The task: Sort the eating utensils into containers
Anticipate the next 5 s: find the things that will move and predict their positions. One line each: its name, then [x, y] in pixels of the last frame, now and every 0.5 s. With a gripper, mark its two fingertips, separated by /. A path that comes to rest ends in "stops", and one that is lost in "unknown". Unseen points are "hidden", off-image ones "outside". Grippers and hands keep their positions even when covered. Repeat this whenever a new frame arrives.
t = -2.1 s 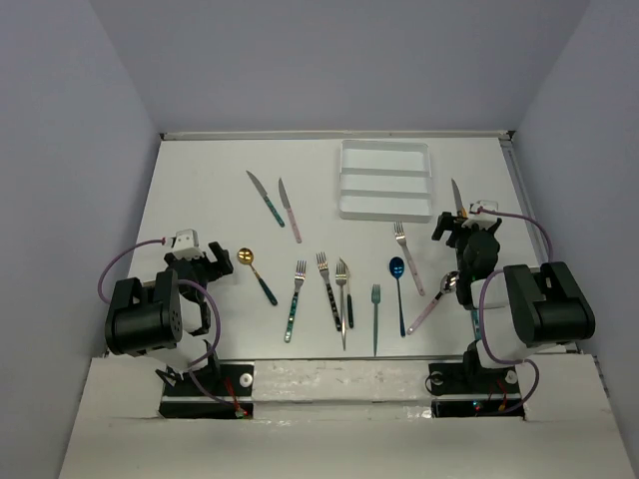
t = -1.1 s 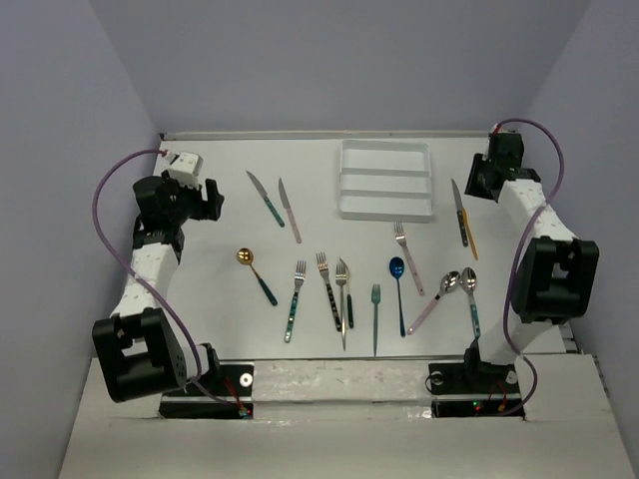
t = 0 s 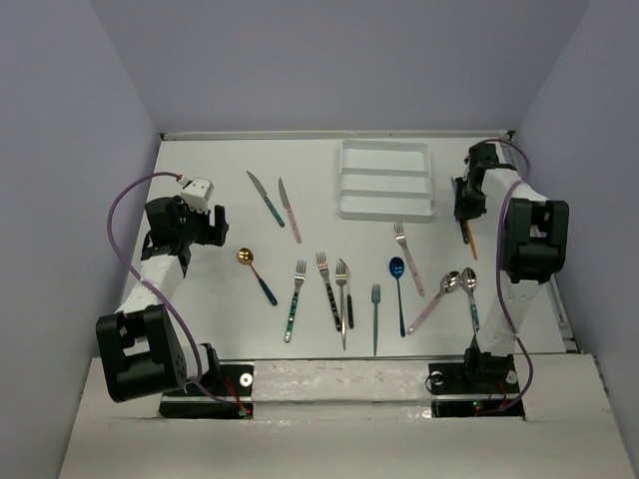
black-handled knife: [460, 212] [461, 211] [458, 213] [447, 222] [442, 226] [443, 221] [444, 215] [444, 215] [444, 214] [446, 208] [414, 184]
orange plastic knife: [469, 233] [469, 233] [464, 234] [455, 244] [449, 244] [450, 242] [450, 239] stops
robot's right gripper: [458, 218]/[464, 219] [460, 211]/[465, 212] [457, 213]/[460, 214] [443, 226]/[450, 226] [440, 230]/[443, 230] [441, 222]/[445, 222] [444, 216]/[450, 216] [442, 220]/[449, 220] [445, 227]/[448, 227] [449, 219]/[449, 219] [456, 173]/[456, 173]

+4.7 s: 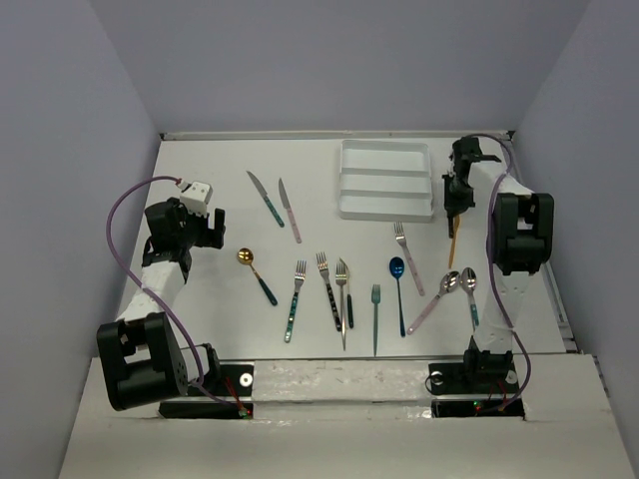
black-handled knife: [448, 205] [391, 170] [371, 167] [377, 183] [383, 199] [385, 204] [386, 204] [386, 204] [386, 204] [386, 204] hidden
robot's right gripper: [452, 215]/[452, 215] [417, 148]/[417, 148] [389, 196]/[389, 196] [398, 197]/[398, 197] [401, 196]/[401, 196] [402, 194]/[403, 183] [429, 168]/[455, 158] [446, 245]/[459, 249] [457, 242]/[457, 242] [474, 213]/[474, 213] [393, 173]/[393, 173]

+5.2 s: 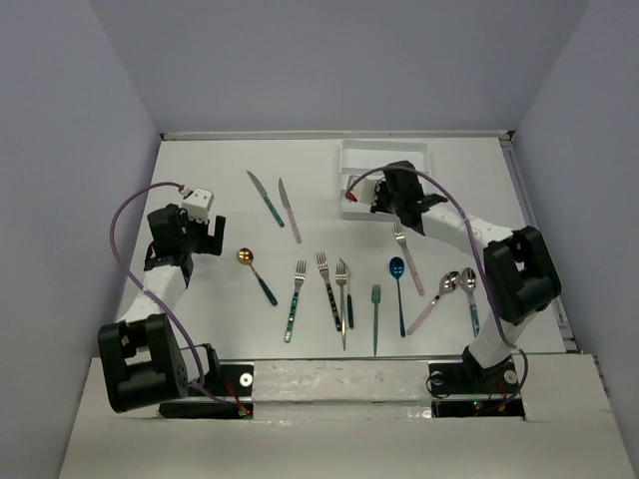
pink-handled knife: [290, 211] [290, 211] [290, 211] [290, 211] [290, 211] [290, 211] [286, 212] [294, 216] [356, 153] [373, 177] [385, 199]
robot's right gripper: [392, 193]/[392, 193] [389, 200]/[389, 200] [389, 197]/[390, 182] [356, 169]/[375, 162] [277, 216]/[289, 208] [286, 217]/[297, 210] [295, 221]/[295, 221] [303, 222]/[304, 221] [364, 163]/[364, 163] [388, 195]/[388, 195] [401, 200]/[401, 199]

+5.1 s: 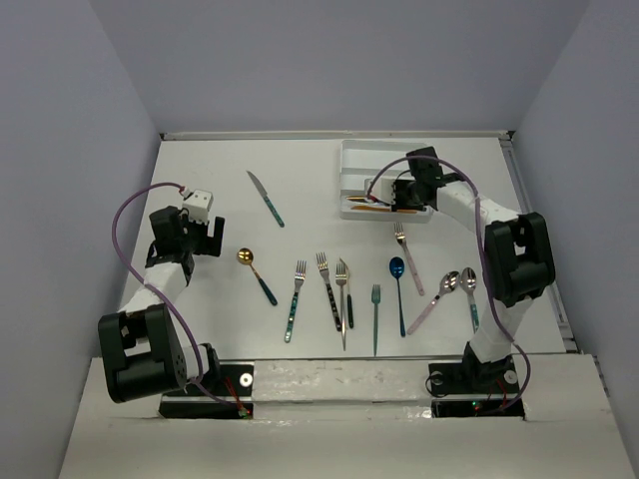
teal-handled knife: [266, 199] [266, 199] [266, 199] [266, 199] [266, 198] [269, 198] [274, 131] [290, 129] [296, 132] [298, 135] [307, 135]
robot's left gripper: [188, 229]/[219, 237] [195, 214]/[227, 223] [249, 194]/[274, 203] [259, 195]/[281, 199] [264, 200]/[276, 202] [270, 200]/[271, 201] [274, 141]/[276, 141] [285, 138]/[287, 139] [292, 143]/[293, 144] [294, 147]/[295, 148] [283, 141]/[303, 157]
robot's right gripper: [401, 200]/[401, 199] [398, 197]/[399, 186] [396, 190]/[399, 177] [393, 161]/[409, 153] [377, 175]/[393, 167] [364, 182]/[380, 172] [320, 184]/[330, 166] [303, 174]/[298, 157] [289, 190]/[280, 171] [280, 178]/[275, 166] [275, 172]/[275, 170]

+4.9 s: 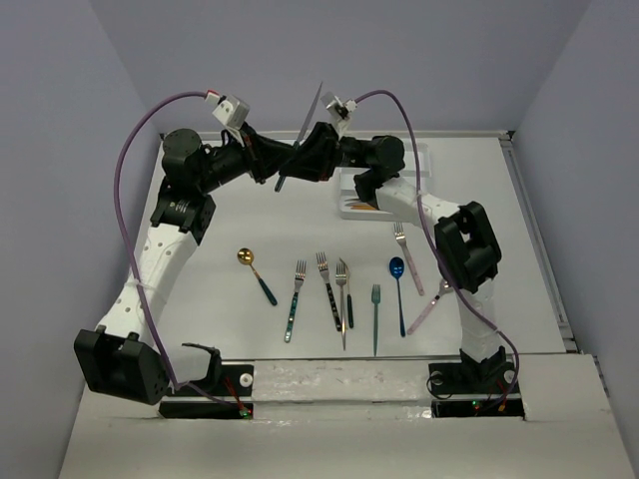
teal-handled knife: [300, 138] [329, 129] [371, 186] hidden hidden hidden hidden [387, 203] stops
robot's left gripper: [294, 148]/[296, 149] [232, 143]/[267, 155] [213, 193]/[246, 202] [212, 189]/[245, 199] [213, 189]/[246, 199] [213, 188]/[246, 198] [214, 190]/[247, 199] [218, 195]/[250, 206] [229, 203]/[259, 216] stops
robot's right gripper: [276, 171]/[275, 168] [316, 150]/[317, 147] [390, 189]/[391, 186] [409, 203]/[409, 200] [409, 191]/[408, 189] [411, 194]/[411, 191] [410, 196]/[409, 187] [421, 184]/[445, 179] [446, 270]/[469, 281] [456, 278]/[481, 293] [460, 278]/[478, 289]

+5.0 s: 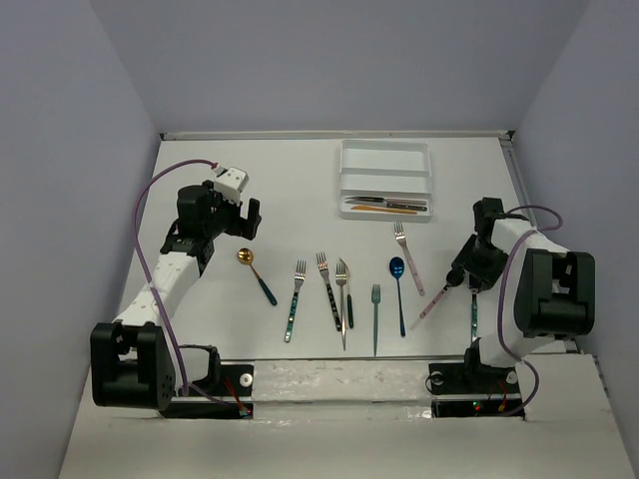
pink-handled spoon: [439, 296] [454, 278] [453, 245] [449, 231] [449, 231] [449, 231] [449, 231] [449, 231] hidden hidden [449, 231]
teal-handled silver spoon: [474, 303] [473, 290] [471, 250] [469, 238] [470, 238] [477, 237] hidden hidden hidden [384, 181] [384, 181]
robot's left gripper: [231, 205]/[260, 217] [231, 205]/[260, 217] [230, 205]/[259, 217] [229, 205]/[258, 217] [230, 205]/[259, 217] [228, 205]/[258, 217] [224, 206]/[254, 217] [222, 220]/[251, 232] stops
robot's right gripper: [460, 278]/[478, 289] [460, 260]/[473, 267] [455, 218]/[467, 224] [461, 207]/[483, 216] [465, 244]/[487, 250] [480, 243]/[480, 243] [477, 179]/[477, 179] [376, 156]/[376, 156] [377, 173]/[377, 172] [383, 181]/[383, 180] [386, 182]/[387, 171]

